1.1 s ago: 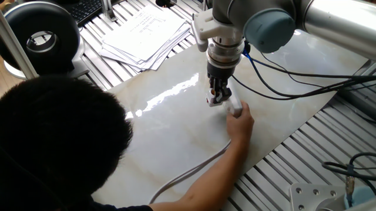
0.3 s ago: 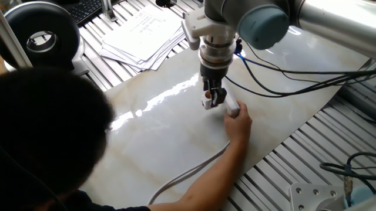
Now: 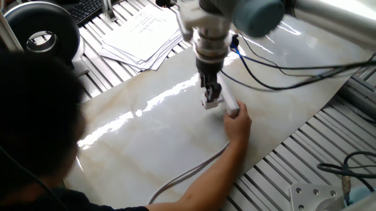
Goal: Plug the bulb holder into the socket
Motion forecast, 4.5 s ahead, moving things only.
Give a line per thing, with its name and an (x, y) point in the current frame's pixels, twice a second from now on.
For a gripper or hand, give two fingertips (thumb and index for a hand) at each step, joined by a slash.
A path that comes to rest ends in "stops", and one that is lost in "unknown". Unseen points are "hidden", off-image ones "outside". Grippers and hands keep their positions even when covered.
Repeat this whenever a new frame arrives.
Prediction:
white bulb holder: (210, 100) (210, 98) (206, 98) (204, 97) (204, 97) stops
hand on the right: (226, 114)/(239, 101) (224, 114)/(238, 104) (220, 118)/(236, 108) (217, 120)/(232, 115) (216, 120)/(231, 116) (216, 122)/(230, 117) (211, 125)/(227, 120) (203, 139)/(218, 134) (199, 139)/(210, 136) (195, 139)/(203, 138)
hand on the left: outside (39, 188)/(36, 181) (39, 188)/(35, 181) (35, 185)/(33, 179) (35, 183)/(32, 178) outside outside (32, 182)/(27, 176) (30, 180)/(25, 174) (28, 177)/(23, 172)
gripper: (209, 102)/(204, 89) (200, 85)/(200, 84) (188, 82)/(188, 82) (184, 81)/(184, 81) (185, 83)/(185, 82) (186, 81)/(187, 81) (184, 76)/(184, 76) (185, 73)/(186, 73) (179, 73)/(180, 73) (185, 77)/(185, 76)

